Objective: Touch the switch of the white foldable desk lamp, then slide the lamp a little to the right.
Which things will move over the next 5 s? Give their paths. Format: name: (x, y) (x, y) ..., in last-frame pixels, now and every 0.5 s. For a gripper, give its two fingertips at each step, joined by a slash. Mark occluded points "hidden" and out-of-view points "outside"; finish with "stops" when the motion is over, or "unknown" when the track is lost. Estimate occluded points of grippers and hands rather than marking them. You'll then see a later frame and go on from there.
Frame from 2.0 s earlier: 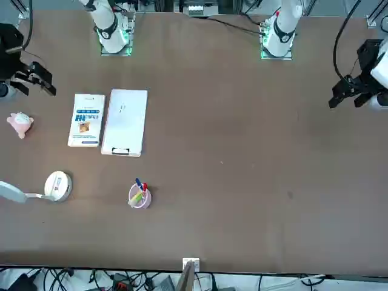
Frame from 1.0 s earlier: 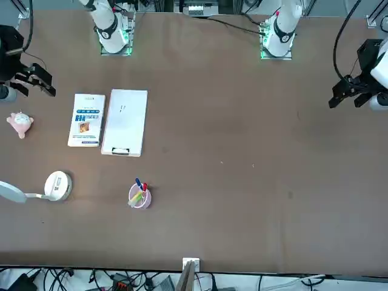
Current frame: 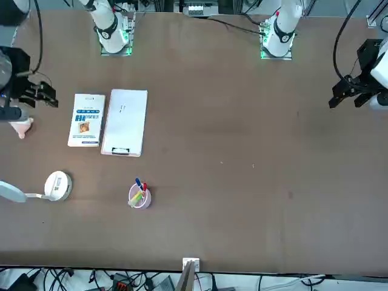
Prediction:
left gripper: (57, 107)/(35, 107) (60, 120)/(40, 120) (67, 138)/(51, 137) (75, 151)/(63, 151) (77, 159)/(70, 159) (78, 166)/(72, 166) (77, 171)/(73, 171) (75, 174)/(72, 174) stops

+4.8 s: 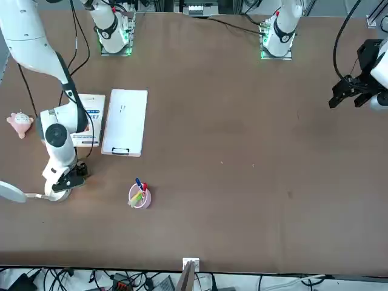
left gripper: (75, 177)/(72, 177) (75, 177)/(72, 177) (75, 177)/(72, 177) (75, 178)/(72, 178) (75, 178)/(72, 178) (75, 178)/(72, 178) (74, 176)/(71, 176) (68, 173)/(64, 173) (65, 174)/(61, 174) (62, 175)/(58, 174) (62, 177)/(57, 175)

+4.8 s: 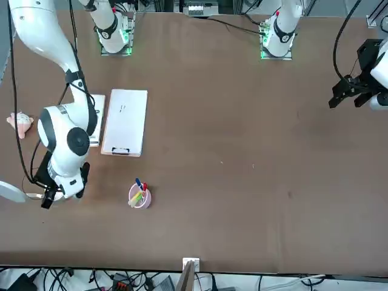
left gripper: (61, 176)/(57, 174) (63, 179)/(57, 177) (65, 182)/(57, 180) (67, 185)/(56, 182) (69, 186)/(52, 182) (71, 187)/(49, 183) (71, 187)/(48, 183) (71, 187)/(47, 183) (71, 187)/(47, 182) (70, 186)/(46, 182) (70, 183)/(46, 179)

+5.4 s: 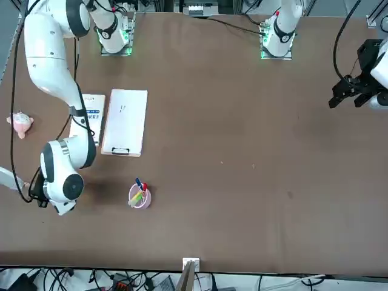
white foldable desk lamp: (35, 179) (36, 173) (37, 167) (37, 163) (38, 162) (38, 161) (39, 161) (38, 165) (37, 170) stops
left gripper: (71, 181)/(46, 176) (72, 178)/(47, 172) (73, 177)/(48, 169) stops

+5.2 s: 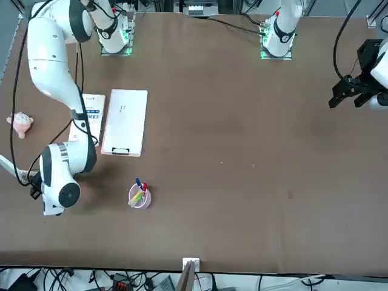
left gripper: (76, 175)/(48, 168) (82, 174)/(56, 166) (83, 161)/(57, 153) (78, 135)/(53, 128) (73, 113)/(46, 104) (77, 102)/(50, 98) (80, 90)/(54, 92) (80, 91)/(55, 93) (78, 102)/(52, 103) (68, 106)/(43, 103) (66, 106)/(41, 102)

